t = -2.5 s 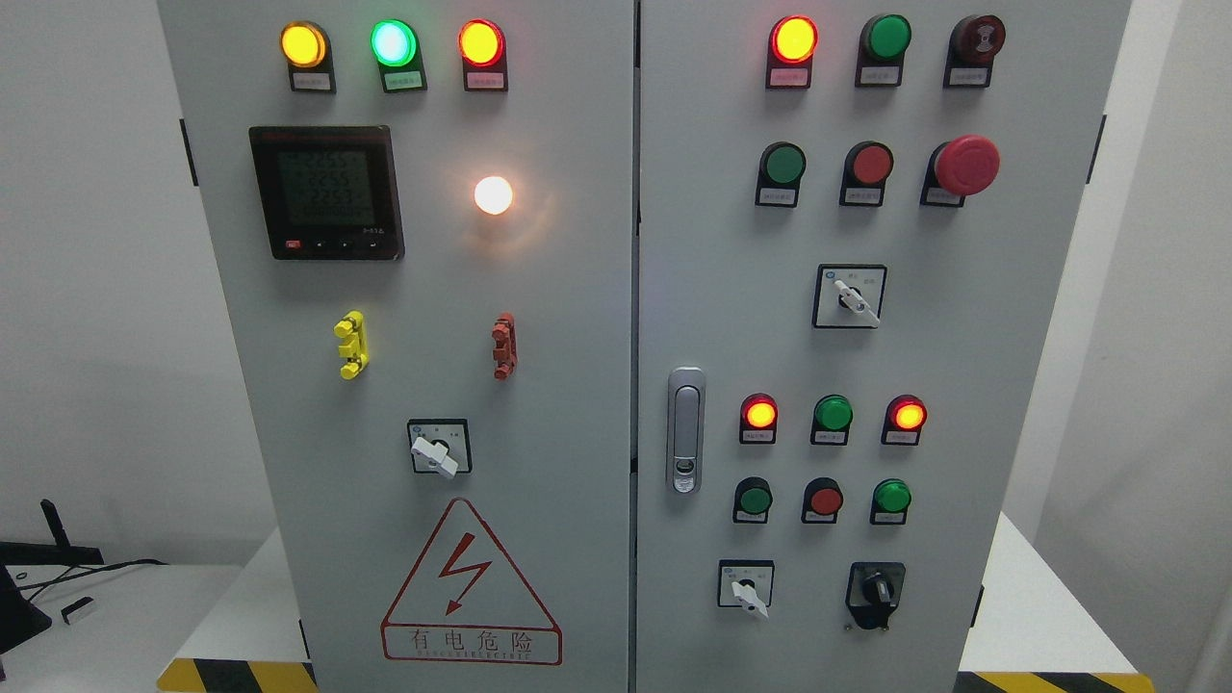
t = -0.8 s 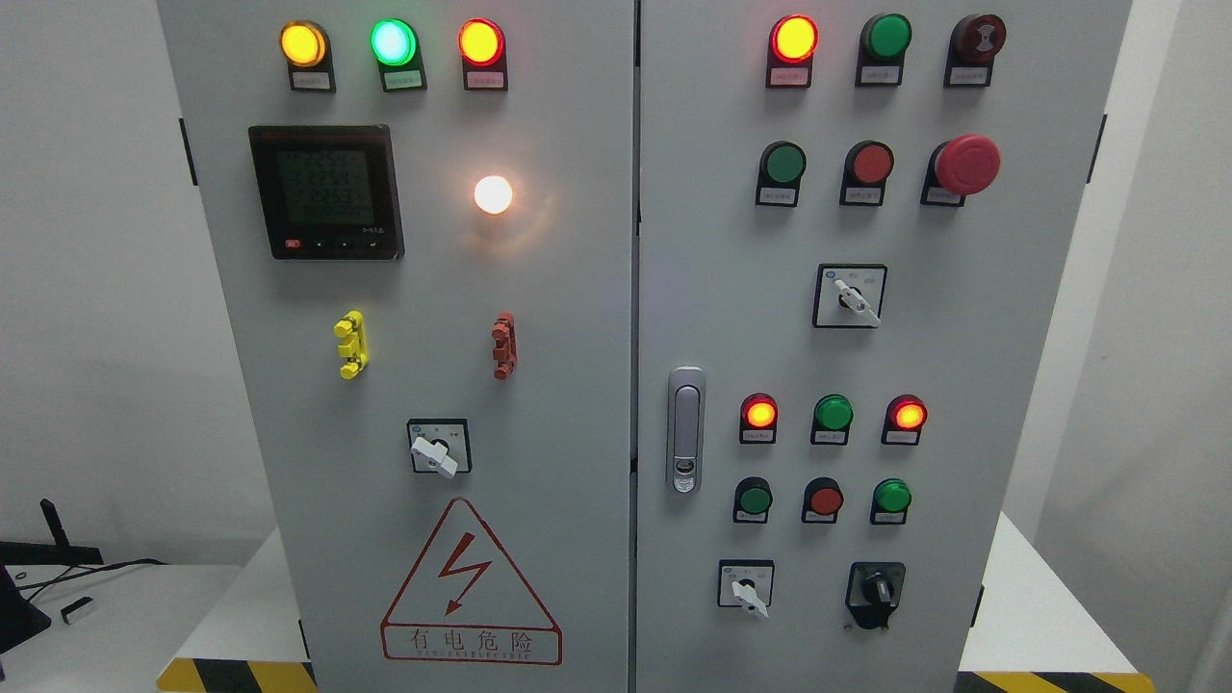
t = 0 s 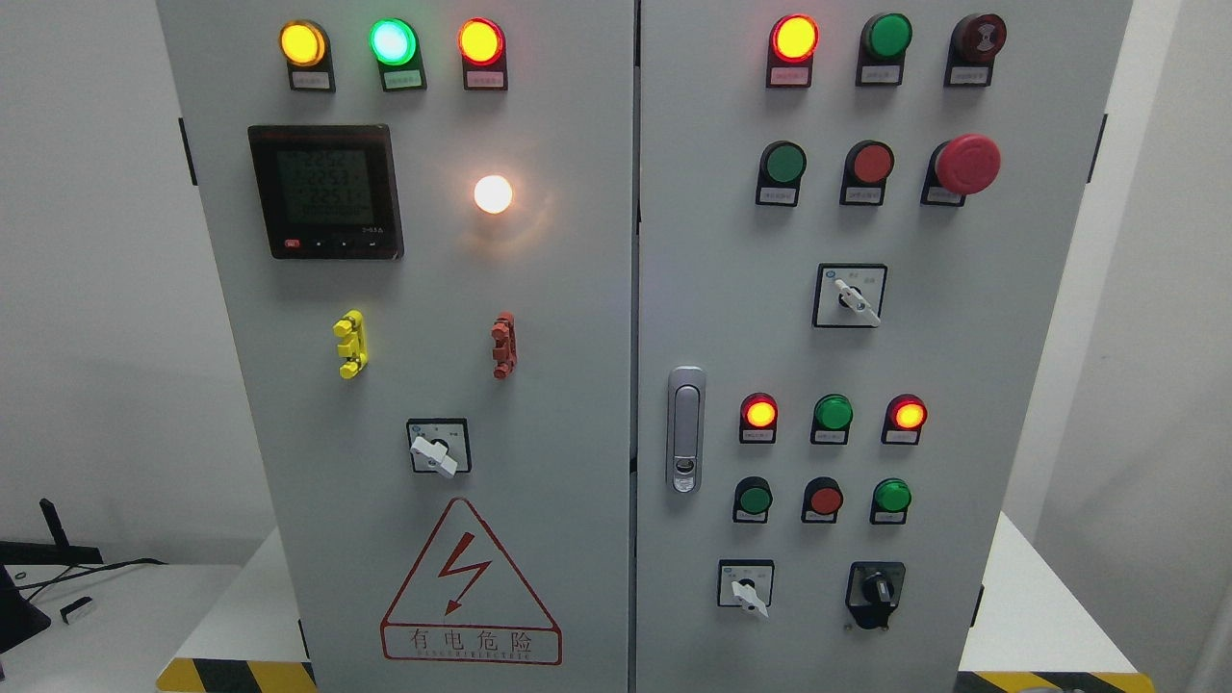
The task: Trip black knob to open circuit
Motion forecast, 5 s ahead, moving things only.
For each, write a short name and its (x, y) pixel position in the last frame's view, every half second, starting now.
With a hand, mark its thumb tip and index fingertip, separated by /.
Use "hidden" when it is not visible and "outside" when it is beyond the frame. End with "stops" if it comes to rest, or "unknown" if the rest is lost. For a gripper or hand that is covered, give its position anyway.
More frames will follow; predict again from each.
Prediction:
grey robot hand: outside outside (939, 689)/(955, 666) (931, 680)/(946, 659) (927, 673)/(939, 652) (926, 659)/(937, 640) (926, 646)/(937, 627) (927, 637)/(937, 618) (925, 626)/(934, 607) (912, 624)/(923, 605) (897, 626)/(908, 607)

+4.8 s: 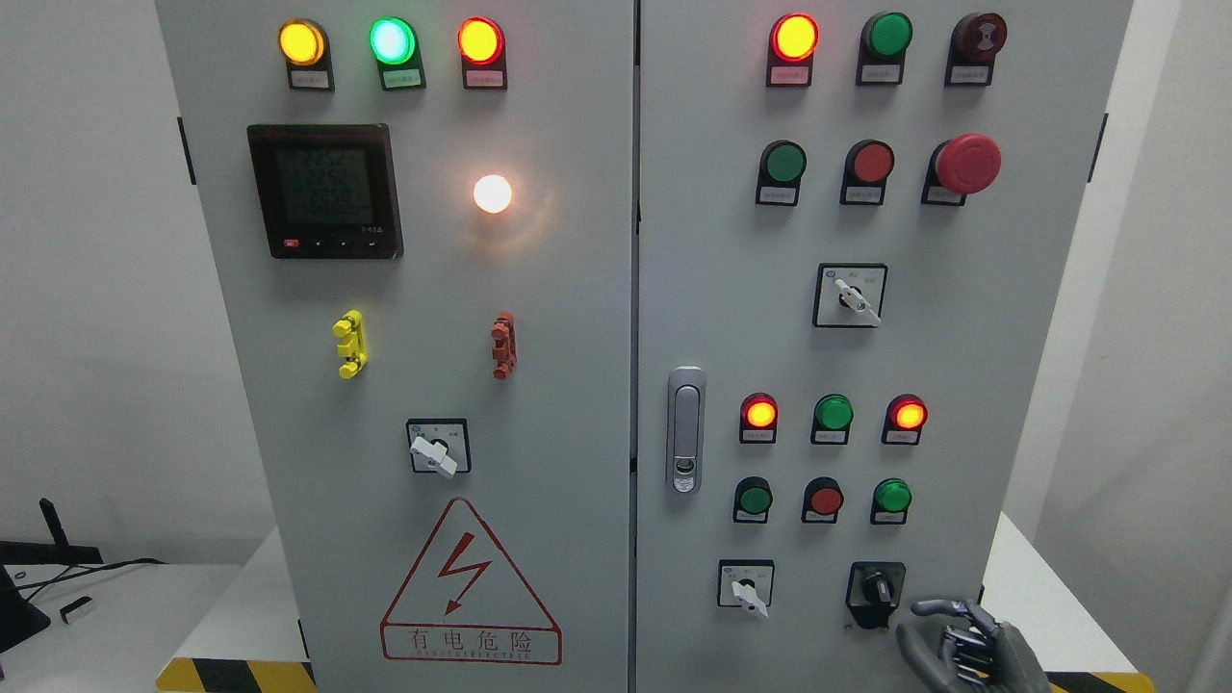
black rotary knob: (878, 591) (878, 591) (878, 591) (874, 590) (866, 588) (858, 586) (850, 584) (843, 583) (835, 582) stops
grey robot hand: (901, 626)/(912, 606) (890, 627)/(902, 608) (880, 629)/(892, 610) (870, 631)/(883, 611) (860, 635)/(873, 613) (848, 636)/(861, 614) (841, 629)/(854, 609) (834, 626)/(848, 606) (826, 627)/(841, 605) (815, 629)/(830, 608) (808, 631)/(822, 613)

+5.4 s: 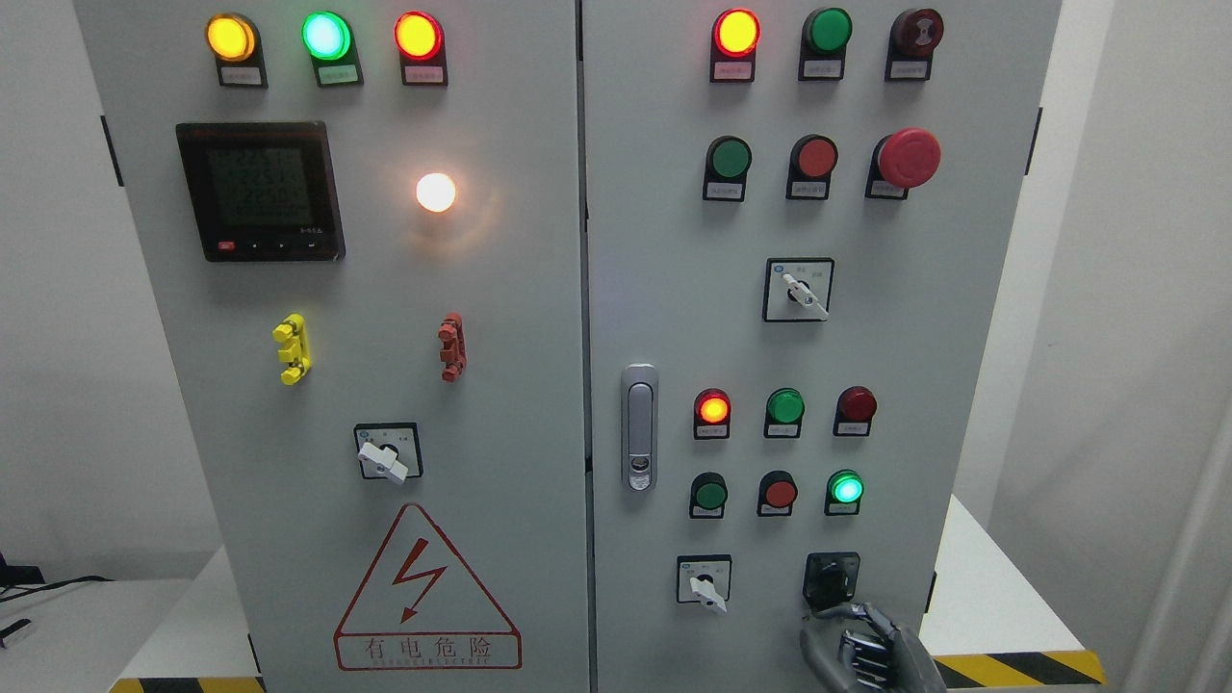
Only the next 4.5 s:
black rotary knob: (834, 579) (834, 579) (837, 581) (847, 583) (853, 584) (858, 586) stops
grey robot hand: (805, 631)/(818, 614) (805, 633)/(818, 614) (808, 635)/(823, 616) (821, 635)/(835, 618) (835, 634)/(850, 615) (847, 633)/(862, 612) (860, 635)/(871, 614) (882, 646)/(887, 629) (926, 668)/(934, 658) (953, 683)/(962, 653)

